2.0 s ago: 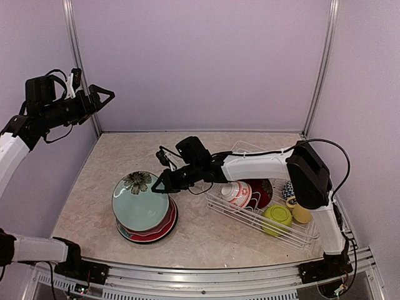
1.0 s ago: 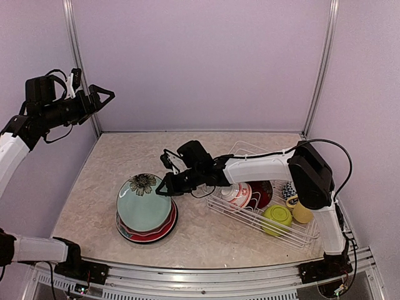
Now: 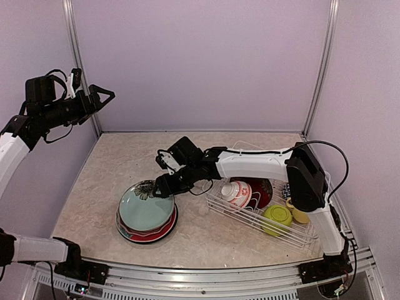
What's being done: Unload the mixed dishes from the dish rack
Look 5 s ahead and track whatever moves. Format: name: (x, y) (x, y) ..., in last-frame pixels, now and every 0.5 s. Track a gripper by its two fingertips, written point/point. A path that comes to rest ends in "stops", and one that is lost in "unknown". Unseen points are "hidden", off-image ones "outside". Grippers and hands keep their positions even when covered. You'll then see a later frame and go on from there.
dark red floral plate: (251, 189) (251, 189) (251, 189) (251, 189) (251, 189) (251, 188) (250, 187) (256, 176) (263, 157) (250, 142) (191, 164)
red and white patterned bowl: (237, 195) (237, 195) (237, 195) (237, 195) (237, 195) (236, 194) (235, 193) (226, 190) (222, 189) stops
robot's right gripper: (154, 195)/(167, 192) (150, 198)/(165, 193) (168, 175)/(188, 165) (242, 166)/(267, 159) (255, 175)/(269, 173) (254, 177)/(258, 176) (256, 177)/(260, 175) (265, 167)/(268, 166) (278, 150)/(279, 150) (266, 136)/(267, 136) (192, 152)/(192, 152)

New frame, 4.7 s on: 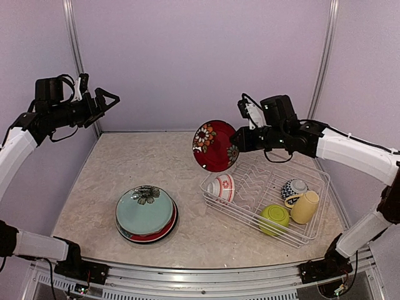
dark red floral plate: (216, 146) (167, 182) (143, 195) (142, 201) (143, 207) stops
robot's left gripper: (104, 112)/(119, 99) (103, 112)/(118, 99) (103, 111)/(118, 99) (104, 112)/(118, 99) (104, 112)/(118, 99) (104, 112)/(119, 99) (106, 112)/(120, 100) (106, 112)/(121, 100) (106, 112)/(121, 100) (108, 112)/(122, 100) (113, 116)/(129, 105)
robot's right gripper: (231, 139)/(231, 139) (166, 174)/(166, 173) (155, 187)/(155, 187) (153, 191)/(154, 191) (152, 196)/(164, 193) (174, 168)/(193, 162) (214, 174)/(232, 175) (214, 178)/(228, 182) (212, 183)/(220, 186) (214, 184)/(216, 185) (217, 184)/(218, 184)

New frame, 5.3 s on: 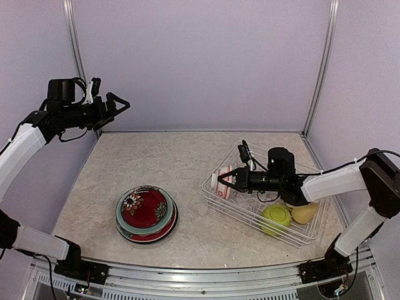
red and white patterned bowl: (223, 182) (218, 162) (195, 147) (190, 169) (188, 179) stops
robot's right gripper: (219, 178)/(220, 179) (214, 159)/(215, 159) (186, 150)/(187, 150) (173, 174)/(174, 174) (183, 188)/(184, 187) (176, 187)/(184, 181) (182, 164)/(193, 158) (237, 168)/(257, 161) (294, 178)/(320, 181) (300, 194)/(324, 200) (296, 197)/(318, 200)

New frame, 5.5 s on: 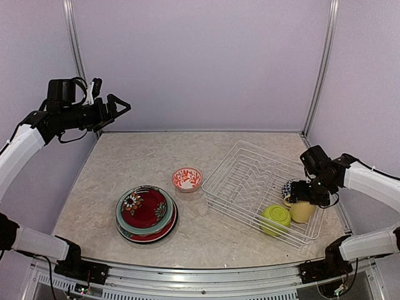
yellow mug: (302, 206) (300, 204) (300, 202) (300, 198) (287, 168) (254, 139) (212, 123) (198, 126) (199, 123) (192, 124) (153, 128)
robot's left gripper: (114, 118)/(130, 107) (114, 118)/(130, 107) (115, 118)/(130, 107) (115, 118)/(131, 108) (121, 121)/(136, 110) (156, 125)/(162, 110) (186, 128)/(188, 114) (193, 129)/(196, 120) (195, 125)/(196, 121) (193, 124)/(193, 123) (150, 123)/(151, 122)
robot's right gripper: (291, 199)/(314, 202) (290, 196)/(311, 201) (292, 194)/(310, 199) (294, 187)/(311, 193) (289, 159)/(303, 170) (255, 127)/(262, 140) (213, 108)/(215, 121) (199, 111)/(199, 124) (199, 109)/(197, 122) (199, 109)/(197, 126) (205, 119)/(209, 131)

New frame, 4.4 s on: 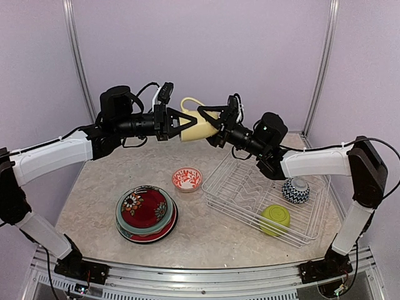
yellow mug: (199, 123) (164, 126) (109, 140) (106, 163) (104, 184) stops
lime green bowl: (275, 220) (275, 220) (275, 220) (275, 220) (275, 220) (275, 220) (275, 220) (275, 220) (277, 221) (282, 224) (284, 225)
robot's left gripper: (195, 122)/(195, 121) (163, 123)/(163, 122) (113, 138)/(115, 137) (110, 173)/(112, 172) (110, 182)/(114, 181) (98, 163)/(115, 156) (105, 101)/(124, 94) (108, 114)/(126, 108) (111, 114)/(128, 108) (113, 115)/(130, 108) (115, 115)/(131, 108)
robot's right gripper: (198, 110)/(196, 124) (205, 114)/(207, 128) (220, 134)/(233, 138) (243, 143)/(264, 143) (266, 138)/(289, 139) (272, 156)/(297, 157) (270, 183)/(295, 182) (263, 204)/(288, 201) (273, 209)/(291, 209) (281, 194)/(306, 197) (292, 177)/(312, 183)

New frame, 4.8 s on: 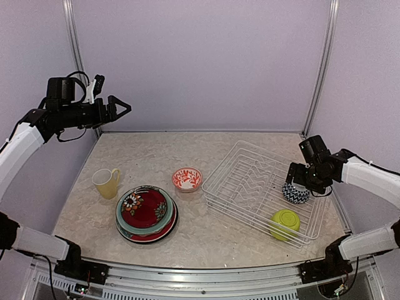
blue and white zigzag bowl: (296, 191) (295, 191) (295, 191) (293, 195) (292, 196) (293, 196) (292, 196) (291, 195) (287, 193) (283, 189) (282, 188)
robot's left gripper: (114, 115)/(130, 109) (115, 115)/(131, 109) (117, 116)/(132, 109) (118, 117)/(134, 110) (120, 118)/(136, 112) (120, 118)/(136, 112) (121, 119)/(136, 112) (122, 119)/(137, 113) stops
robot's right gripper: (289, 178)/(312, 186) (292, 178)/(308, 182) (294, 179)/(306, 182) (294, 178)/(304, 181) (292, 179)/(302, 183) (286, 182)/(300, 187) (284, 180)/(300, 185) (285, 179)/(307, 188) (274, 182)/(295, 192) (279, 180)/(298, 193) (283, 177)/(299, 193)

